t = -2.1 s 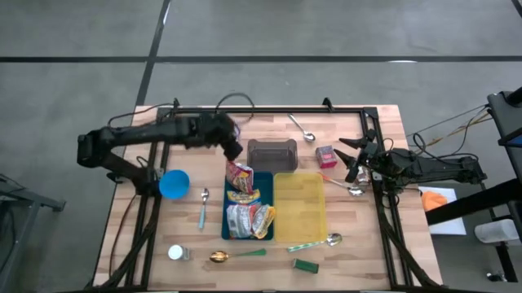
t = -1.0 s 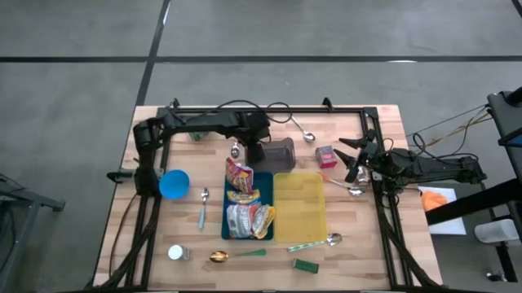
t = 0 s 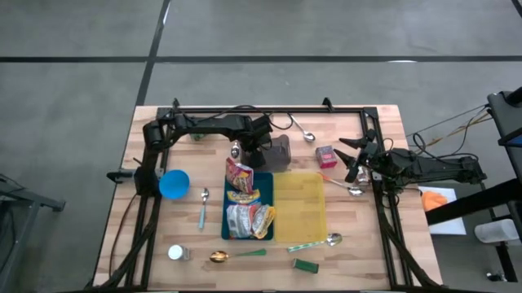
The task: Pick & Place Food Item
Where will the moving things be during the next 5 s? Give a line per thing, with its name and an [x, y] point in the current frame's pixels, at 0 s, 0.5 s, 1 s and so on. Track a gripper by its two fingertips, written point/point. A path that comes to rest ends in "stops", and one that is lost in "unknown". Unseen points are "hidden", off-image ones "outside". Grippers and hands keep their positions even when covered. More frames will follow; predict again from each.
robot's left gripper: [254, 146]/[258, 157] [255, 142]/[259, 156] [241, 124]/[249, 138] [217, 115]/[228, 128] [200, 116]/[211, 126] [200, 115]/[211, 126] [199, 118]/[209, 129] [200, 124]/[210, 134] [201, 127]/[210, 136] stops

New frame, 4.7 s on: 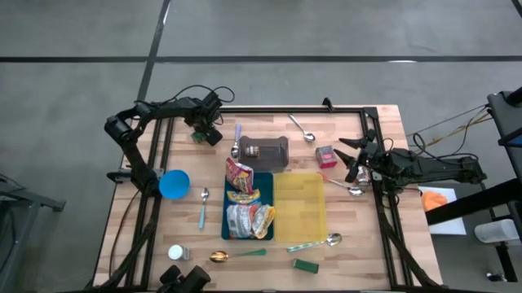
green spice jar: [201, 134] [201, 134] [201, 134] [201, 134] [205, 131] [219, 129] hidden hidden hidden hidden hidden
robot's left gripper: [204, 129]/[210, 135] [204, 129]/[210, 135] [204, 129]/[210, 135] [204, 130]/[210, 135] [206, 125]/[212, 131] [222, 119]/[228, 127] [243, 126]/[247, 135] [256, 135]/[259, 145] [260, 147]/[262, 156] [259, 154]/[261, 163] [260, 156]/[261, 165]

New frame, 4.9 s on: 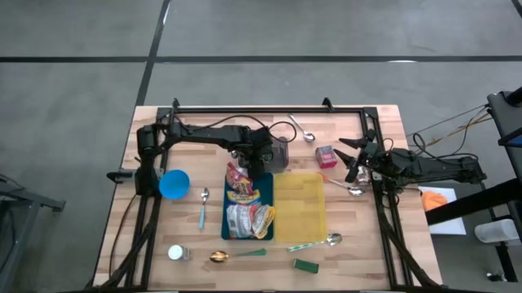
robot's left gripper: [260, 155]/[261, 164] [259, 155]/[261, 165] [259, 153]/[262, 167] [259, 143]/[263, 157] [242, 136]/[249, 151] [219, 149]/[230, 162] [203, 171]/[216, 183] [176, 213]/[194, 219] [169, 253]/[189, 251] [165, 261]/[185, 259] [164, 261]/[184, 258]

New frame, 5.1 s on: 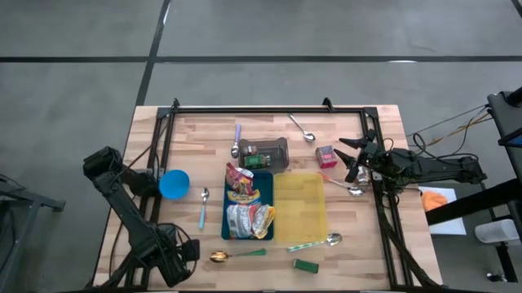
white-capped shaker: hidden hidden hidden hidden hidden hidden hidden hidden hidden [202, 184] [226, 151]
robot's left gripper: [165, 259]/[184, 256] [169, 255]/[188, 252] [173, 255]/[189, 253] [175, 255]/[186, 254] [175, 255]/[186, 254] [175, 255]/[186, 254] [175, 255]/[186, 254] [176, 252]/[188, 250] [187, 222]/[197, 222] [201, 185]/[210, 189] [222, 148]/[228, 155]

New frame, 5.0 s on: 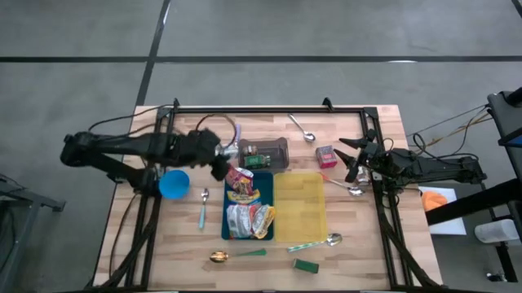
white-capped shaker: [226, 151] [244, 138] [256, 139] [264, 143] stops
robot's left gripper: [222, 148]/[228, 155] [238, 134]/[244, 141] [256, 134]/[260, 143] [258, 139]/[262, 147] [257, 142]/[260, 150] [256, 142]/[261, 153] [256, 140]/[263, 154] [258, 131]/[265, 146] [239, 127]/[245, 143] [218, 131]/[223, 147] [207, 129]/[214, 146]

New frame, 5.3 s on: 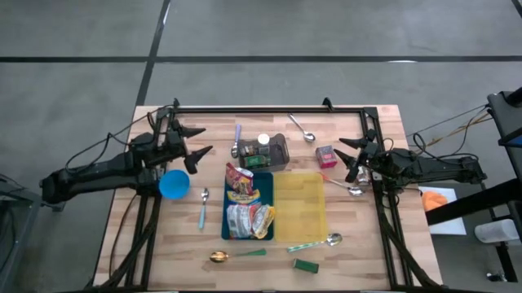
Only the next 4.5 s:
robot's left gripper: [206, 129]/[212, 146] [207, 131]/[213, 148] [207, 132]/[213, 148] [207, 132]/[213, 148] [207, 132]/[213, 149] [207, 132]/[213, 149] [207, 132]/[213, 149] [207, 132]/[213, 149] [207, 133]/[213, 150] [207, 140]/[213, 156]
robot's right gripper: [334, 149]/[339, 140] [334, 149]/[339, 140] [334, 149]/[339, 140] [334, 149]/[339, 140] [334, 149]/[339, 140] [337, 145]/[339, 139] [341, 140]/[343, 135] [342, 136]/[344, 132] [335, 132]/[341, 128] [334, 138]/[342, 137]

